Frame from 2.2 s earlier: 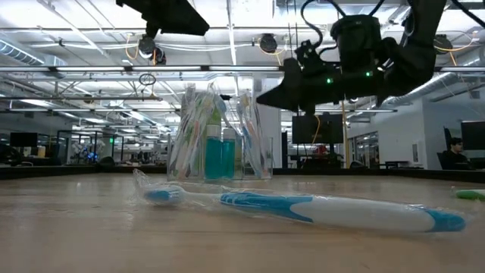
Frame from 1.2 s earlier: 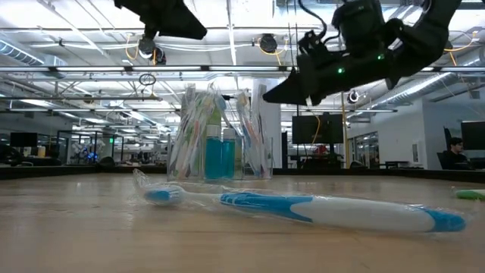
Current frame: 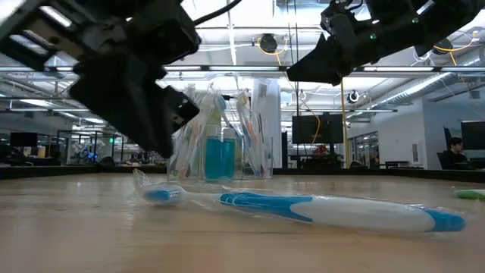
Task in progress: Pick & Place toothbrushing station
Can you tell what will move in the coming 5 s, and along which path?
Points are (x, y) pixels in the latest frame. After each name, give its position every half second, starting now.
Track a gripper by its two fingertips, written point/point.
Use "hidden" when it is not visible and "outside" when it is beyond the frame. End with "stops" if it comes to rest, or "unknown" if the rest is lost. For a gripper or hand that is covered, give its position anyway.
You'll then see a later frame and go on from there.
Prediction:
wrapped blue and white toothbrush: (305, 208) (309, 209) (308, 208) (302, 207) (302, 207) (302, 207) (302, 207) (313, 208) (260, 127) (264, 122) (253, 114)
robot's left gripper: (167, 154)/(150, 147) (149, 161)/(130, 159) (164, 166)/(149, 166) (154, 168)/(137, 166) (170, 161)/(153, 158) (154, 175)/(117, 170) (161, 192)/(136, 195) (165, 183)/(164, 184) (224, 60)/(223, 61) (236, 58)/(236, 58) (239, 56)/(239, 56)
robot's right gripper: (288, 73)/(290, 77) (291, 61)/(291, 68) (291, 61)/(291, 67) (291, 61)/(291, 67) (291, 61)/(291, 67) (291, 61)/(291, 67) (290, 59)/(290, 65) (290, 58)/(290, 65) (289, 61)/(290, 72) (263, 71)/(262, 83) (251, 72)/(250, 84)

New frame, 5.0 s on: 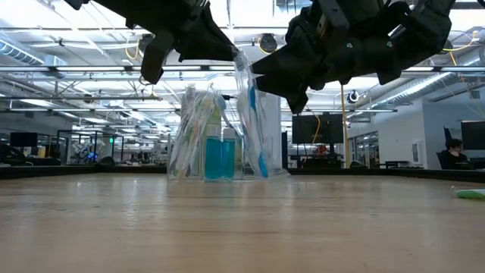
wrapped blue and white toothbrush: (253, 114) (256, 127) (259, 123) (261, 114) (255, 113) (251, 114) (252, 116) (250, 99) (249, 82) (248, 65) (247, 67)
robot's left gripper: (239, 56)/(239, 56) (232, 66)/(232, 66) (233, 64)/(233, 64) (241, 57)/(241, 58) (246, 49)/(246, 49) (248, 48)/(248, 49) (242, 43)/(245, 48) (251, 52)/(253, 48) (265, 47)/(264, 35) (271, 49)/(270, 45) (268, 57)/(269, 56)
robot's right gripper: (251, 72)/(250, 84) (252, 79)/(251, 90) (251, 77)/(250, 88) (251, 77)/(250, 88) (251, 81)/(250, 86) (250, 82)/(250, 83) (251, 85)/(251, 86) (265, 48)/(264, 48) (263, 23)/(263, 24) (256, 34)/(256, 34) (256, 37)/(256, 37)

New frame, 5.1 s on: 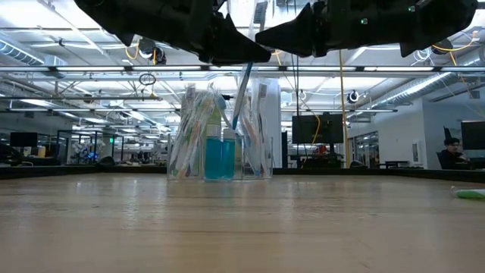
wrapped blue and white toothbrush: (247, 67) (239, 78) (214, 84) (193, 93) (187, 111) (184, 123) (184, 125) (184, 128) stops
robot's left gripper: (268, 58)/(268, 57) (260, 66)/(261, 65) (217, 49)/(219, 48) (208, 80)/(210, 79) (202, 106)/(204, 106) (189, 129)/(193, 128) (190, 130)/(192, 130) (189, 138)/(190, 138) (190, 138)/(191, 137) (190, 138)/(192, 138) (188, 123)/(194, 120)
robot's right gripper: (256, 39)/(256, 40) (257, 42)/(258, 46) (257, 44)/(261, 51) (257, 48)/(261, 54) (258, 52)/(262, 58) (259, 59)/(263, 65) stops

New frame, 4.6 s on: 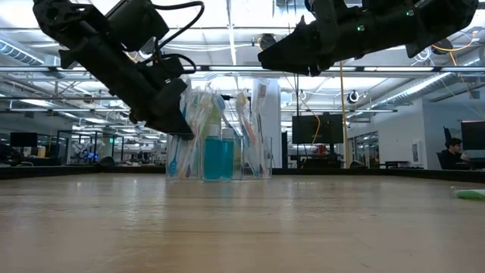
wrapped green and white toothbrush: (471, 194) (471, 194) (471, 194) (471, 194) (471, 194) (471, 194) (453, 173) (368, 102) (289, 39) (273, 41) (272, 49)
robot's left gripper: (190, 138)/(193, 138) (184, 120)/(191, 116) (173, 104)/(175, 97) (169, 101)/(169, 94) (170, 100)/(169, 95) (173, 101)/(171, 97) (176, 104)/(175, 100) (180, 99)/(179, 96) (194, 77)/(193, 72) (213, 65)/(214, 59) (222, 75)/(226, 61)
robot's right gripper: (259, 59)/(263, 66) (259, 60)/(263, 66) (262, 53)/(262, 65) outside/(309, 32) outside outside outside (365, 103)/(364, 103) (301, 34)/(301, 34) (288, 70)/(288, 70) (281, 59)/(281, 59)

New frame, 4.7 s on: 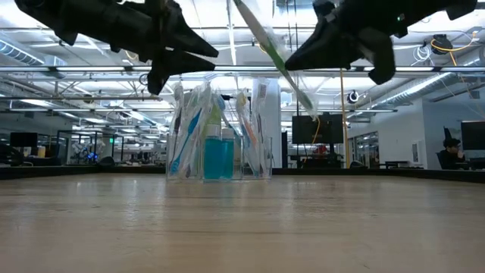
wrapped green and white toothbrush: (273, 53) (271, 46) (269, 39) (268, 32) (249, 23) (246, 30) (248, 33) (247, 36) (245, 40) (244, 44) (240, 47)
robot's left gripper: (214, 67)/(217, 56) (236, 81)/(239, 67) (265, 66)/(268, 51) (262, 70)/(263, 62) (267, 47)/(269, 39) (266, 55)/(268, 47) (267, 53)/(267, 51) (266, 58)/(266, 56) (261, 54)/(261, 52) (257, 56)/(257, 53) (254, 63)/(254, 62)
robot's right gripper: (287, 68)/(287, 67) (280, 61)/(280, 61) (281, 56)/(281, 56) (274, 38)/(274, 38) (255, 29)/(255, 29) (252, 39)/(252, 39) (254, 42)/(254, 42) (270, 57)/(270, 50) (280, 62)/(271, 38) (254, 71)/(248, 47) (244, 66)/(238, 41)

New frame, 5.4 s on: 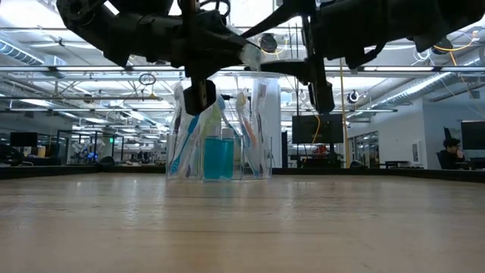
wrapped blue and white toothbrush: (189, 129) (189, 129) (189, 129) (189, 129) (189, 129) (189, 129) (189, 129) (189, 129) (199, 130) (204, 130) (205, 130)
wrapped green and white toothbrush: (244, 45) (249, 44) (257, 36) (271, 29) (285, 22) (279, 30) (260, 71) (257, 101) (262, 123) (262, 128) (262, 129)
clear toiletry organizer: (219, 152) (219, 152) (219, 152) (219, 152) (219, 152) (219, 152) (219, 152) (219, 152) (228, 152) stops
robot's left gripper: (256, 52)/(256, 50) (258, 51)/(258, 49) (264, 48)/(265, 43) (266, 50)/(266, 31) (265, 56)/(266, 29) (239, 15)/outside (211, 25)/(212, 15) (210, 30)/(210, 21) (209, 32)/(209, 24) (209, 32)/(209, 23) (176, 25)/(174, 17)
robot's right gripper: (245, 70)/(239, 45) (238, 64)/(233, 39) (235, 56)/(234, 50) (237, 49)/(236, 47) (266, 61)/(265, 59) (276, 29)/(276, 28) (252, 77)/(253, 77) (252, 107)/(253, 107) (257, 123)/(258, 123) (260, 131)/(265, 131) (287, 79)/(290, 79)

